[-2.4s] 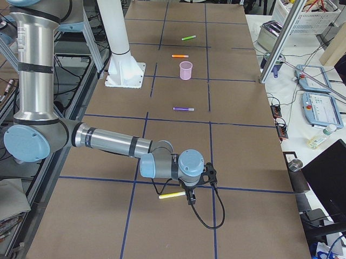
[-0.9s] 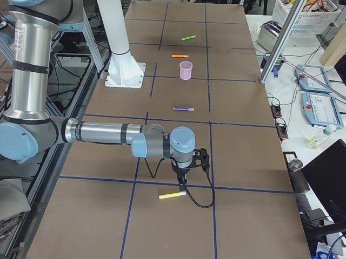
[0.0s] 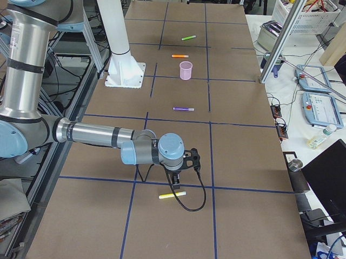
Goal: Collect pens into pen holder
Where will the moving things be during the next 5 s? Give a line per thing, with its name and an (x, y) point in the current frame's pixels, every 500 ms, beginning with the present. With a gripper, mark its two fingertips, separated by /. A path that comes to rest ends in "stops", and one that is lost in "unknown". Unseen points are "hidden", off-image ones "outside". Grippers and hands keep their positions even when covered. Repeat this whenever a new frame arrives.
green highlighter pen: (189, 38) (189, 38) (189, 38) (189, 38) (189, 38) (189, 37) (189, 41) (190, 46) (191, 52) (190, 57) (188, 63)
robot's left gripper: (190, 2)/(188, 6) (189, 15)/(188, 19) (188, 29)/(190, 34) (191, 35)/(193, 40) (191, 38)/(192, 40) (191, 39)/(192, 40) (193, 39)/(193, 40) (194, 50)/(194, 50) (197, 51)/(196, 52) (194, 54)/(193, 54) (194, 55)/(192, 57)

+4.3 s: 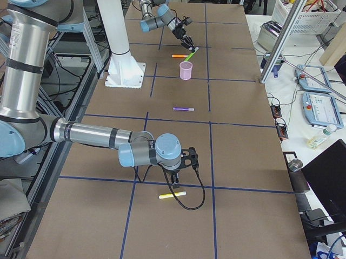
green highlighter pen: (191, 54) (189, 60) (187, 66) (185, 71) (185, 71) (185, 71) (185, 71) (185, 71) (185, 71) hidden hidden
yellow highlighter pen: (172, 195) (172, 195) (172, 195) (172, 195) (172, 195) (172, 195) (172, 195) (172, 195) (174, 190) (181, 157) (189, 123)
robot's left gripper: (195, 53)/(194, 53) (194, 55)/(193, 56) (194, 51)/(191, 55) (194, 43)/(189, 48) (194, 33)/(190, 37) (193, 31)/(189, 35) stops
robot's right gripper: (172, 164)/(176, 183) (172, 164)/(176, 182) (172, 164)/(176, 183) (173, 169)/(177, 187) (178, 178)/(181, 195) (176, 186)/(178, 201) (176, 186)/(178, 200) (175, 187)/(177, 199) (175, 192)/(175, 196) (187, 164)/(188, 167) (195, 119)/(197, 121)

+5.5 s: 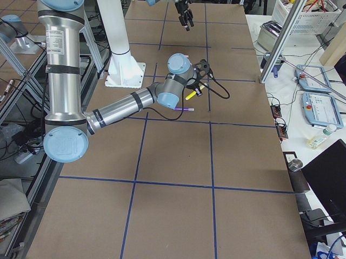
yellow highlighter pen: (196, 92) (191, 74) (186, 56) (187, 57) (187, 61) (185, 66) stops
robot's left gripper: (192, 28)/(188, 32) (192, 29)/(188, 33) (192, 28)/(188, 32) (192, 29)/(188, 33) (192, 29)/(188, 33) (192, 30)/(188, 34) (191, 35)/(187, 40) (185, 43)/(182, 48) (184, 49)/(182, 54) (184, 53)/(184, 58) (185, 55)/(185, 60)
robot's right gripper: (197, 88)/(199, 91) (195, 66)/(196, 69) (187, 53)/(187, 55) (188, 53)/(189, 55) (188, 56)/(189, 58) (186, 52)/(188, 56) (187, 49)/(192, 59) (193, 66)/(198, 77) (200, 79)/(205, 91) (200, 83)/(204, 95) (199, 83)/(204, 96)

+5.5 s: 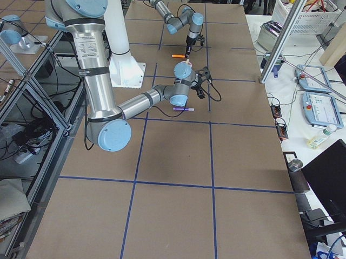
orange highlighter pen: (180, 56) (183, 50) (185, 43) (188, 43) (191, 49) (191, 55) (189, 57) hidden hidden (185, 67) (185, 67)
robot's left gripper: (185, 57)/(185, 59) (186, 56)/(185, 57) (191, 46)/(190, 46) (196, 37)/(195, 37) (196, 45)/(195, 45) (196, 52)/(195, 52) (193, 54)/(193, 54) (192, 53)/(190, 54) (192, 48)/(189, 50) (193, 43)/(190, 47) (188, 34)/(185, 40)
robot's right gripper: (199, 83)/(204, 96) (199, 83)/(204, 96) (200, 82)/(205, 95) (201, 82)/(205, 95) (201, 83)/(205, 96) (201, 84)/(205, 96) (201, 84)/(205, 97) (200, 85)/(205, 97) (198, 89)/(202, 101) (192, 93)/(193, 104) (188, 97)/(189, 107)

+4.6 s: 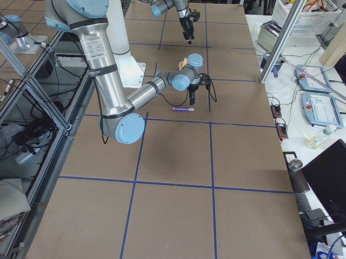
purple highlighter pen: (183, 109) (183, 109) (183, 109) (183, 109) (183, 109) (184, 105) (186, 99) (185, 85) (182, 66) stops
robot's left gripper: (192, 41)/(189, 45) (187, 33)/(185, 39) (185, 31)/(183, 38) stops
robot's right gripper: (190, 94)/(191, 105) (188, 97)/(189, 107) (188, 103)/(188, 112) (186, 105)/(186, 112) (185, 107)/(185, 112) (186, 108)/(186, 110) (187, 105)/(187, 106) (187, 83)/(187, 85) (183, 63)/(184, 64) (185, 53)/(185, 55) (187, 53)/(187, 55)

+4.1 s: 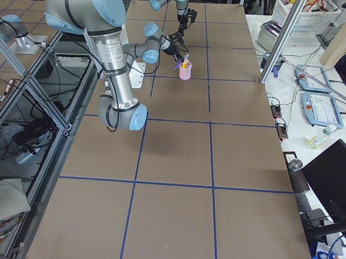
purple highlighter pen: (182, 62) (183, 63) (185, 65) stops
robot's left gripper: (185, 31)/(182, 37) (185, 31)/(182, 37) (185, 31)/(182, 37) (185, 31)/(182, 37) (185, 31)/(182, 37) (188, 26)/(184, 32) (192, 14)/(188, 19) (193, 1)/(189, 6) outside/(189, 1) stops
robot's right gripper: (183, 60)/(184, 61) (185, 52)/(186, 54) (187, 54)/(187, 56) (187, 54)/(188, 58) (185, 51)/(188, 59) (188, 66)/(191, 76) (196, 89)/(199, 101) (199, 118)/(203, 133) (196, 144)/(200, 162) (185, 156)/(188, 175) (177, 160)/(178, 179)

